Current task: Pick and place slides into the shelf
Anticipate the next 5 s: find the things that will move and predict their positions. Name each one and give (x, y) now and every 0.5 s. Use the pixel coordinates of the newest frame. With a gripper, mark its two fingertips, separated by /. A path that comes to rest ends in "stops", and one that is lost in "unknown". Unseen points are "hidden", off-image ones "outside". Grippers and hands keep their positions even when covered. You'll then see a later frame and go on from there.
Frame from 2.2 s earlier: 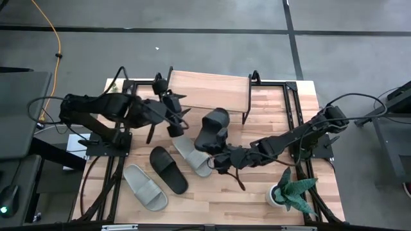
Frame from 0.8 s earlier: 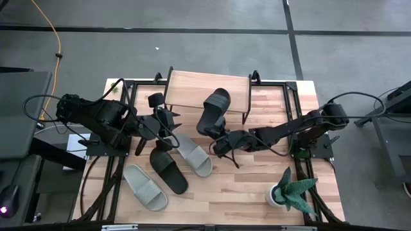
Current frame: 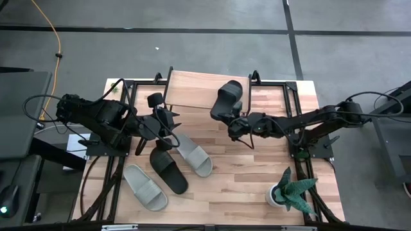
black slide sandal: (227, 101) (229, 97) (234, 94) (234, 96) (235, 97) stops
robot's right gripper: (218, 117)/(218, 116) (220, 112)/(220, 111) (223, 110)/(223, 109) (222, 114)/(223, 110) (225, 118)/(226, 108) (228, 124)/(231, 114) (224, 123)/(227, 114) (223, 123)/(226, 114) (223, 122)/(226, 114) (223, 119)/(225, 115) (228, 118)/(228, 117)

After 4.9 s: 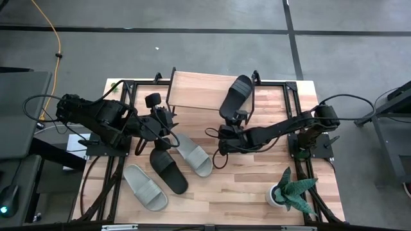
black slide sandal: (236, 97) (241, 96) (245, 97) (249, 96) (252, 95) stops
wooden shelf with black frame: (212, 92) (216, 92) (218, 92) (221, 92) (225, 92) stops
robot's left gripper: (176, 116)/(177, 122) (176, 116)/(177, 122) (176, 116)/(177, 122) (176, 116)/(177, 122) (176, 116)/(177, 122) (176, 116)/(177, 123) (175, 116)/(177, 123) (174, 117)/(175, 124) (168, 110)/(170, 117) stops
robot's right gripper: (227, 118)/(227, 118) (232, 117)/(232, 116) (240, 117)/(240, 117) (245, 117)/(245, 117) (251, 116)/(251, 116) (246, 123)/(251, 115) (244, 128)/(251, 118) (246, 130)/(251, 121) (244, 128)/(249, 119) (244, 122)/(249, 113) (245, 119)/(249, 111)

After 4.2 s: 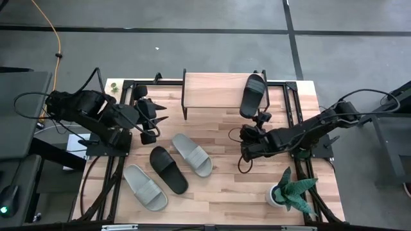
robot's right gripper: (243, 125)/(248, 115) (244, 121)/(249, 112) (245, 120)/(248, 113) (246, 116)/(250, 110) (249, 114)/(249, 114) (250, 114)/(251, 114) (245, 114)/(245, 114) (252, 113)/(252, 113) (257, 113)/(257, 112) stops

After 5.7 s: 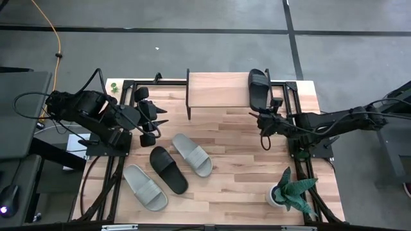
robot's left gripper: (167, 113)/(168, 120) (167, 114)/(168, 121) (167, 114)/(168, 121) (166, 114)/(167, 121) (166, 113)/(167, 121) (173, 122)/(173, 129) (175, 132)/(175, 138) (168, 135)/(170, 141) (160, 141)/(161, 146) (155, 149)/(156, 153) (152, 151)/(154, 158)
robot's right gripper: (259, 109)/(259, 109) (262, 111)/(262, 110) (261, 113)/(263, 107) (259, 115)/(262, 106) (249, 126)/(251, 117) (235, 136)/(237, 125) (231, 138)/(233, 127) stops

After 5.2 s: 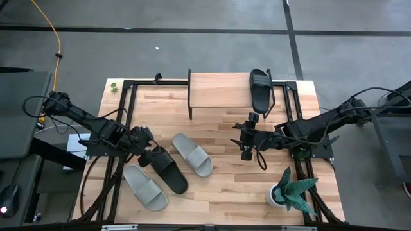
black slide sandal: (169, 170) (169, 170) (169, 170) (169, 170) (169, 170) (169, 170) (171, 172) (172, 175) (172, 176) (173, 179) (179, 175)
robot's left gripper: (150, 146)/(154, 155) (152, 153)/(156, 162) (154, 154)/(157, 163) (154, 156)/(157, 165) (155, 156)/(157, 165) (156, 161)/(158, 169) (159, 164)/(160, 172) (162, 169)/(162, 173) (163, 172)/(163, 173) (163, 176)/(163, 176) (167, 177)/(167, 177)

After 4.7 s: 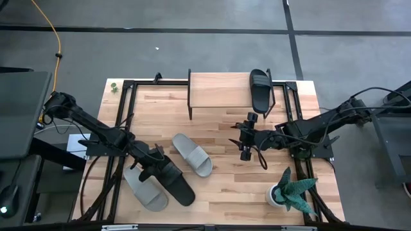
black slide sandal: (174, 180) (182, 171) (182, 151) (184, 135) (187, 129) (187, 129) (187, 130) (191, 132) stops
robot's left gripper: (164, 177)/(164, 178) (170, 172)/(169, 172) (169, 154)/(169, 154) (172, 135)/(172, 135) (174, 127)/(174, 127) (174, 128)/(174, 128) (173, 129)/(173, 129) (177, 131)/(177, 131) stops
robot's right gripper: (229, 139)/(231, 128) (225, 138)/(227, 127) (230, 134)/(232, 124) (228, 132)/(230, 124) (227, 138)/(228, 132) (220, 145)/(220, 139) (216, 148)/(216, 143) (214, 148)/(214, 143) (212, 146)/(212, 141) (208, 147)/(208, 145) (206, 147)/(206, 146)

